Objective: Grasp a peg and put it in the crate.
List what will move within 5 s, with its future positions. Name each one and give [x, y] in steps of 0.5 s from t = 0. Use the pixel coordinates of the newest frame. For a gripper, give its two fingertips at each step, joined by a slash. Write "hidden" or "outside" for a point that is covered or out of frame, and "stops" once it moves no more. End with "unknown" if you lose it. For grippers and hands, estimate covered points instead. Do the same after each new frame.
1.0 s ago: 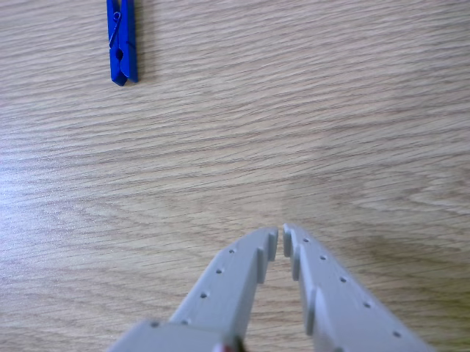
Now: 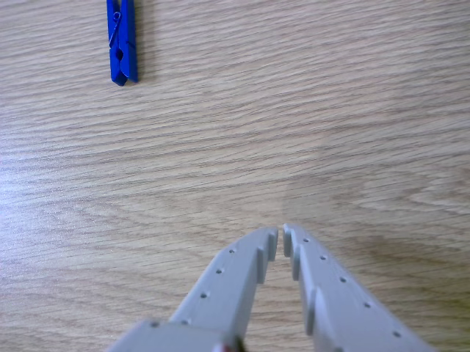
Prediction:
blue clothes peg: [121, 29] [121, 29] [121, 29] hidden hidden [250, 190] [236, 175] [221, 190] [240, 236] [268, 264] [268, 264]
white robot gripper: [275, 229]/[286, 225] [275, 229]/[286, 225] [275, 229]/[286, 225] [270, 228]/[286, 225] [244, 226]/[286, 226] [225, 225]/[286, 226] [211, 225]/[285, 227] [192, 223]/[284, 227] [215, 223]/[286, 225] [252, 225]/[286, 226] [252, 225]/[286, 225]

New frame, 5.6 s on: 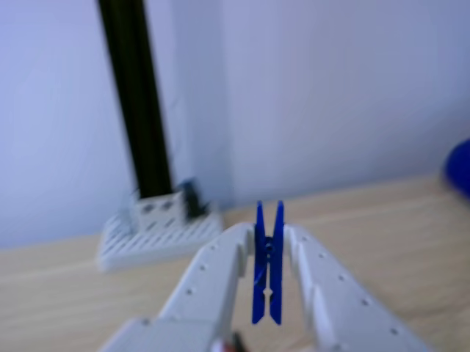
blue clothes peg: [268, 263] [268, 263] [268, 263] [268, 263] [268, 264] [268, 263] [273, 291] [278, 319] [283, 346] [323, 306] hidden
white robot gripper: [252, 224]/[286, 225] [252, 224]/[286, 225] [252, 224]/[286, 225] [252, 224]/[286, 225] [252, 224]/[286, 225] [252, 224]/[286, 225] [259, 226]/[286, 225] [267, 227]/[286, 225] [274, 228]/[286, 224] stops

